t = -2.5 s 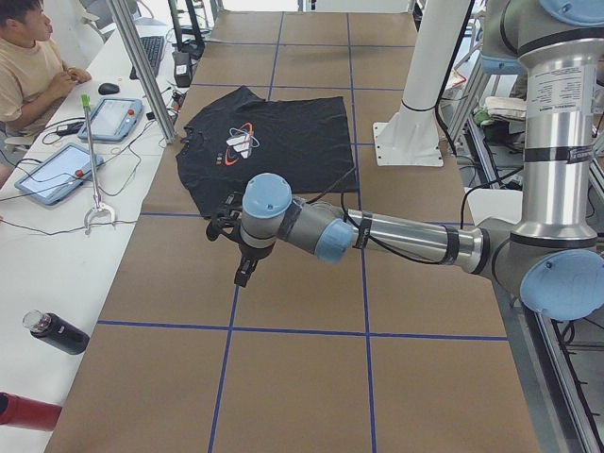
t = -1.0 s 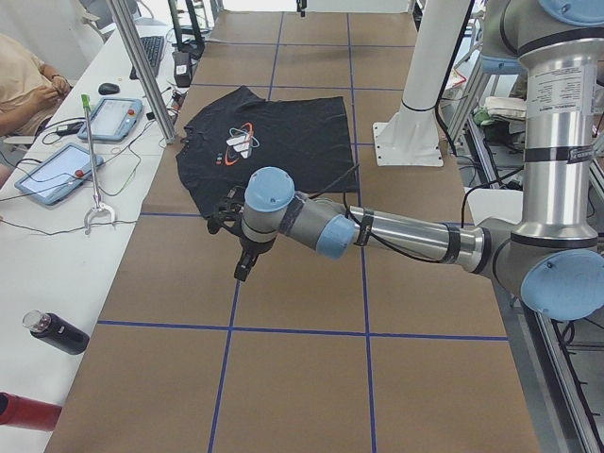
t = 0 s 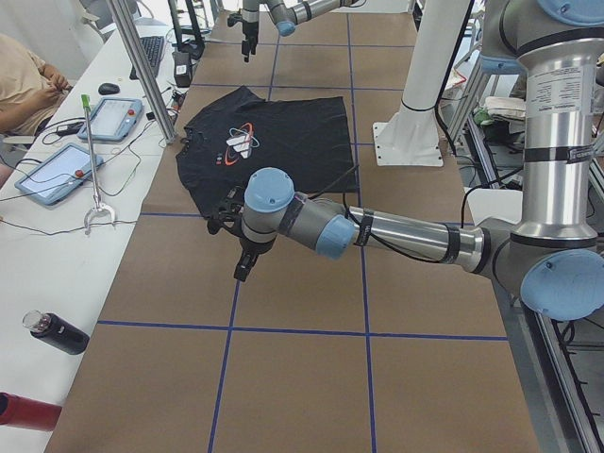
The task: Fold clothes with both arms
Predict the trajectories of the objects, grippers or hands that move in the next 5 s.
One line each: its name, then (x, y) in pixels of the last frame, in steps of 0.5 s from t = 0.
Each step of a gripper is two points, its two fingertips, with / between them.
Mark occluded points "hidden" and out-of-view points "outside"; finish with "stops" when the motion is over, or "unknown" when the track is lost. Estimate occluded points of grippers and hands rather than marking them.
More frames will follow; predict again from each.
robot's left gripper: (243, 274)/(259, 245) (243, 273)/(259, 244) (243, 273)/(259, 244) (243, 272)/(259, 243) (243, 272)/(259, 244) (244, 273)/(259, 245) (244, 273)/(260, 244) (244, 272)/(260, 243) (244, 271)/(260, 242) (242, 257)/(260, 231) (243, 212)/(260, 188)
robot's right gripper: (248, 63)/(254, 56) (237, 80)/(247, 74) (238, 86)/(246, 80) (239, 88)/(247, 82) (240, 88)/(246, 83) (242, 87)/(244, 86) (242, 88)/(242, 88) (239, 100)/(239, 100) (229, 105)/(229, 105) (226, 109)/(228, 108) (234, 104)/(243, 99)

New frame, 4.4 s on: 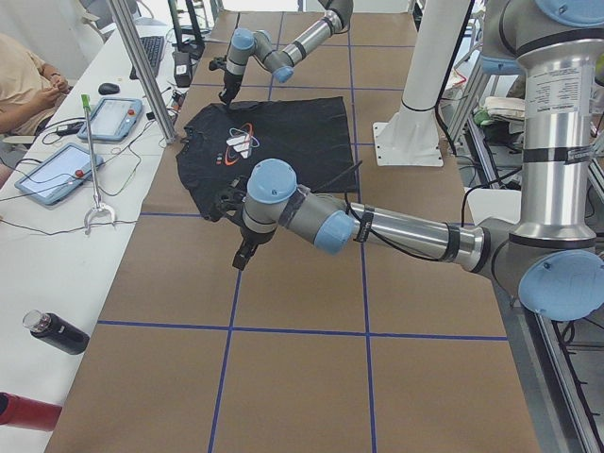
robot's left gripper: (242, 262)/(259, 235) (243, 219)/(260, 196) (232, 202)/(246, 180) (201, 220)/(214, 200) (206, 219)/(212, 201) (207, 219)/(210, 201) (203, 217)/(205, 205) (204, 217)/(206, 206) (205, 216)/(207, 208) (205, 196)/(205, 196) (210, 161)/(210, 161)
robot's right gripper: (227, 109)/(227, 109) (231, 106)/(238, 102) (254, 90)/(263, 85) (271, 76)/(279, 73) stops

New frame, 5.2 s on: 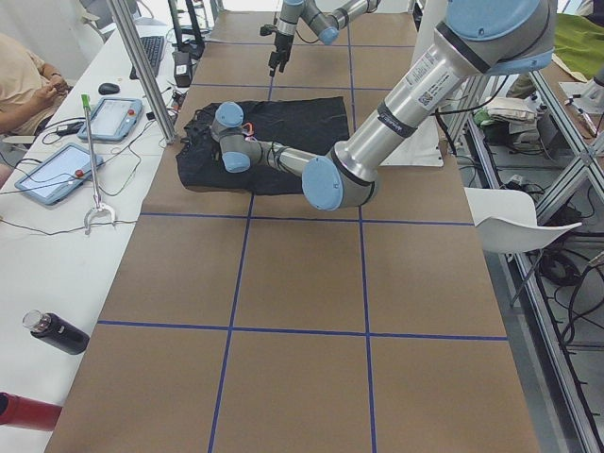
robot's left gripper: (214, 153)/(214, 152) (219, 153)/(219, 144) (230, 148)/(231, 126) (240, 144)/(241, 121) (241, 142)/(242, 119) (241, 142)/(242, 119) (241, 145)/(242, 122) (240, 148)/(242, 125) (245, 153)/(246, 129) (280, 173)/(280, 149) (335, 178)/(329, 156)
robot's right gripper: (273, 77)/(281, 73) (273, 76)/(282, 73) (286, 78)/(296, 74) (321, 84)/(332, 79) (337, 94)/(347, 89) (341, 99)/(349, 94) (341, 100)/(348, 95) (343, 99)/(344, 98) (341, 94)/(341, 94) (348, 89)/(348, 89) (357, 86)/(357, 86)

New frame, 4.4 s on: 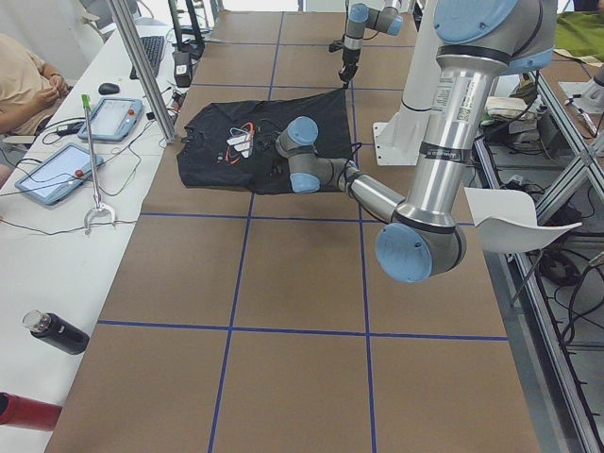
black printed T-shirt: (270, 145) (275, 144) (280, 142) (282, 142) (282, 142) (282, 142) (282, 142) (283, 139) (284, 137) (285, 135) (277, 136)
robot's left gripper: (270, 172)/(271, 148) (328, 174)/(323, 152) (359, 187)/(350, 167) (367, 190)/(359, 175) (366, 189)/(360, 178) (366, 188)/(360, 178) (365, 188)/(361, 181) (364, 177)/(364, 176) (371, 155)/(371, 155) (369, 150)/(369, 150) (335, 136)/(335, 136)
robot's right gripper: (346, 89)/(346, 89) (356, 87)/(356, 87) (358, 86)/(358, 86) (358, 86)/(358, 86) (358, 85)/(358, 85) (358, 85)/(358, 85) (358, 85)/(358, 85) (358, 84)/(358, 84) (362, 75)/(362, 75) (355, 66)/(355, 66) (330, 59)/(330, 59)

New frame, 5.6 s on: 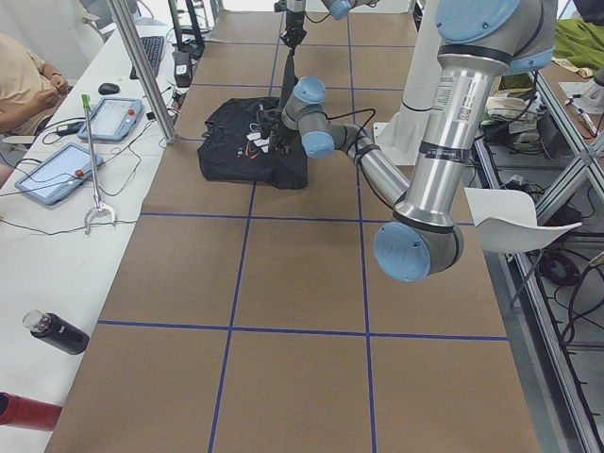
robot's left gripper: (275, 149)/(275, 149) (239, 153)/(239, 153) (219, 164)/(219, 164) (210, 170)/(210, 170) (208, 174)/(208, 171) (209, 173)/(207, 164) stops
robot's right gripper: (293, 56)/(293, 55) (270, 63)/(270, 63) (254, 74)/(254, 74) (247, 78)/(247, 78) (241, 81)/(242, 80) (238, 80)/(249, 76) (269, 84)/(282, 80) (280, 95)/(292, 92) (282, 102)/(293, 99) (286, 103)/(288, 102) (291, 96)/(291, 95)

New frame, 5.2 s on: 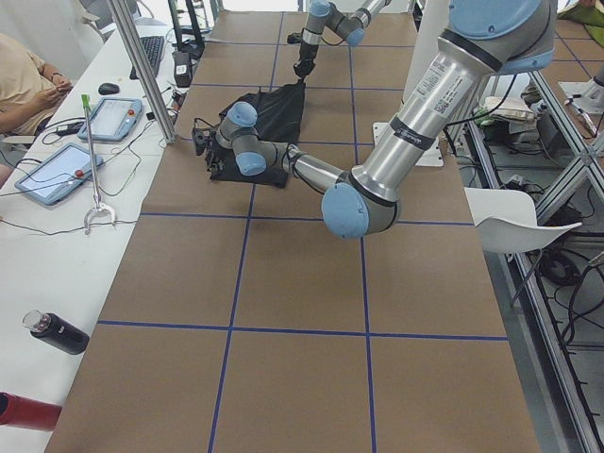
black printed T-shirt: (260, 135) (292, 126) (304, 124) (313, 122) (321, 121) (321, 121) (321, 121) (321, 121) (312, 124) (301, 128) (294, 130)
robot's left gripper: (210, 170)/(208, 160) (220, 159)/(218, 148) (240, 144)/(239, 133) (267, 151)/(264, 139) (288, 165)/(285, 154) (300, 170)/(296, 160) (304, 172)/(301, 164) (303, 169)/(302, 168) (298, 165)/(298, 164) (261, 158)/(261, 158) (217, 146)/(217, 146)
robot's right gripper: (301, 86)/(301, 86) (348, 88)/(348, 88) (382, 93)/(383, 93) (357, 88)/(365, 82) (323, 74)/(336, 71) (308, 73)/(322, 70) (307, 72)/(321, 70) stops

